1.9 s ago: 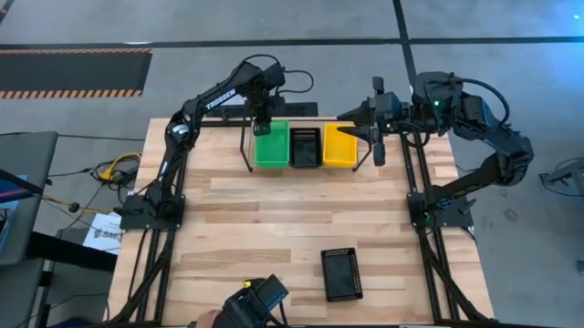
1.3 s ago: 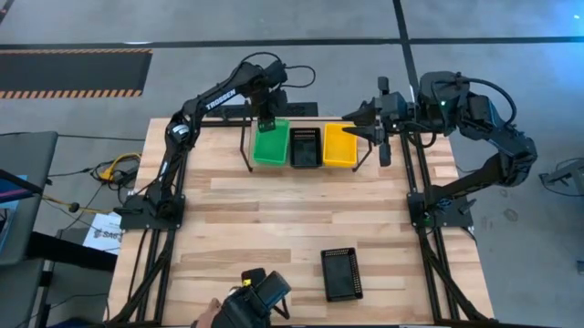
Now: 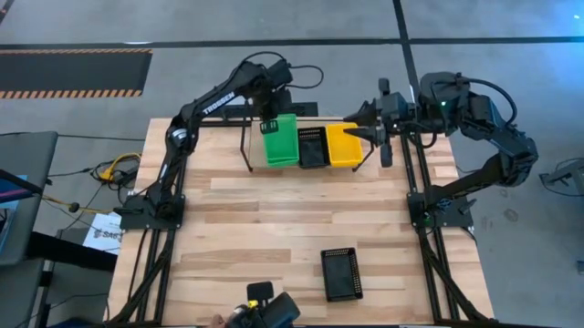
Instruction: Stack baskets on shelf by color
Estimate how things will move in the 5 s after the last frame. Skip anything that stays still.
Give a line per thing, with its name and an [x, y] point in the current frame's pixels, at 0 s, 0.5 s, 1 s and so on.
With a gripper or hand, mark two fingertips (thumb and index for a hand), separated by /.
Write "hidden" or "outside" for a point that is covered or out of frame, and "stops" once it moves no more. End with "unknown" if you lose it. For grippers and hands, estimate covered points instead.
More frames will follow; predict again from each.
hand on the left: [224, 324]/[218, 315] [224, 326]/[216, 323] [239, 325]/[237, 314] outside outside outside outside outside outside outside outside
robot's left gripper: [272, 117]/[272, 118] [268, 120]/[268, 122] [279, 106]/[279, 106] [280, 121]/[280, 121] [283, 116]/[283, 116] [267, 108]/[267, 108] [251, 159]/[251, 159] [245, 196]/[245, 196] stops
robot's right gripper: [343, 131]/[343, 120] [343, 133]/[343, 122] [343, 133]/[343, 122] [343, 133]/[343, 122] [345, 138]/[346, 127] [354, 164]/[355, 155] [341, 209]/[340, 201] [337, 251]/[337, 243] [342, 267]/[343, 254] [338, 261]/[338, 248] [333, 259]/[333, 248]

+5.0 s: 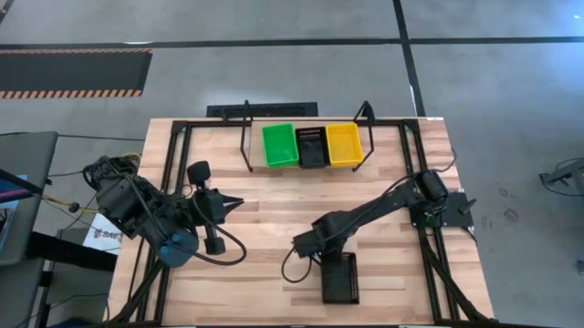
black plastic basket: [339, 278] [342, 284] [342, 284] [339, 280] [325, 238] [318, 138] [319, 133] [316, 145] stops
hand on the right: outside outside outside outside outside outside outside [363, 321]/[365, 310] [356, 314]/[357, 302] [348, 306]/[347, 293] [348, 309]/[348, 296]
robot's left gripper: [243, 200]/[243, 200] [244, 197]/[244, 197] [244, 199]/[244, 199] [244, 199]/[244, 199] [244, 201]/[244, 201] [244, 202]/[244, 202] [249, 175]/[249, 175] [257, 168]/[257, 168] stops
robot's right gripper: [333, 259]/[333, 248] [330, 262]/[329, 251] [337, 266]/[336, 255] [337, 260]/[337, 257] [328, 218]/[329, 217] [331, 118]/[331, 118] [321, 110]/[321, 110] [311, 131]/[311, 131] stops

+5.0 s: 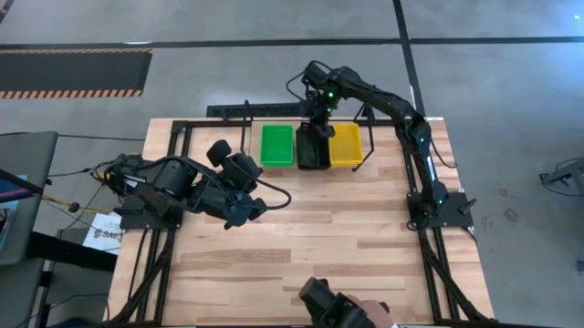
robot's left gripper: [261, 170]/[261, 170] [261, 170]/[261, 170] [261, 170]/[261, 170] [261, 170]/[261, 170] [261, 171]/[261, 171] [257, 181]/[257, 181] [225, 169]/[225, 169] [239, 178]/[239, 178] stops
robot's right gripper: [309, 128]/[309, 128] [310, 129]/[310, 129] [308, 130]/[307, 126] [305, 116]/[305, 111] [319, 157]/[319, 157] [351, 186]/[351, 186] [354, 193]/[354, 193] [332, 183]/[332, 183] [314, 191]/[314, 191] [308, 177]/[308, 177] [312, 183]/[312, 183]

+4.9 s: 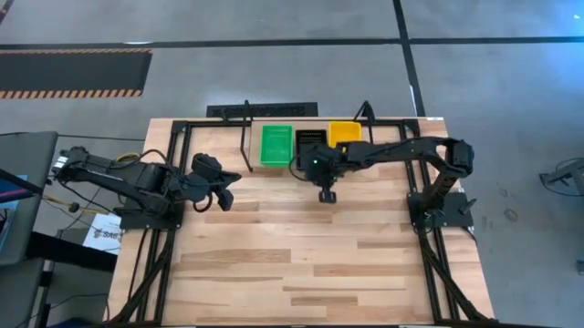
robot's right gripper: [313, 185]/[313, 185] [311, 172]/[311, 172] [307, 168]/[307, 168] [312, 164]/[312, 164] [332, 151]/[332, 151] [342, 156]/[342, 156] [344, 162]/[344, 162] [332, 146]/[332, 146] [310, 156]/[310, 156] [303, 140]/[303, 140] [311, 130]/[311, 130]

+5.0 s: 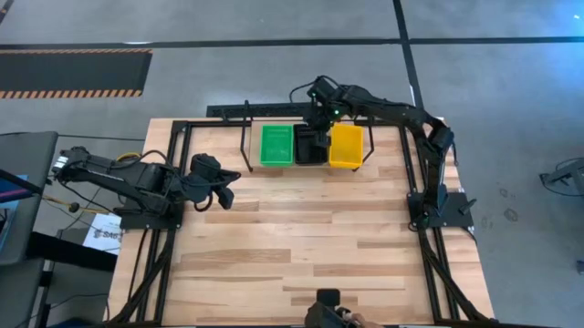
hand on the right: [349, 324]/[353, 315] [347, 324]/[350, 315] [349, 321]/[352, 311] [355, 315]/[360, 305] [348, 320]/[352, 311] [348, 305]/[349, 293] [357, 301]/[360, 289] [357, 304]/[360, 293] [354, 306]/[357, 294] [352, 307]/[355, 295] [349, 306]/[351, 295]
robot's right gripper: [311, 130]/[311, 130] [308, 132]/[308, 132] [309, 136]/[309, 136] [318, 128]/[318, 128] [311, 137]/[311, 137] [304, 108]/[304, 108] [315, 107]/[315, 107] [316, 116]/[316, 116] [313, 119]/[313, 119] [314, 120]/[314, 120] [309, 127]/[309, 127]

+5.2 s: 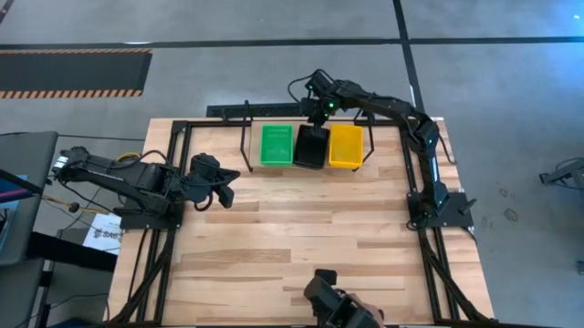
black plastic basket: [311, 147] [311, 147] [311, 147] [311, 147] [310, 147] [310, 150] [309, 156] stops
robot's right gripper: [307, 124]/[307, 124] [308, 147]/[308, 147] [309, 146]/[309, 146] [306, 138]/[306, 138] [303, 147]/[303, 147] [305, 168]/[305, 168] [310, 170]/[310, 170] [310, 164]/[310, 164] [308, 188]/[308, 188] [305, 193]/[305, 193] [309, 187]/[309, 187]

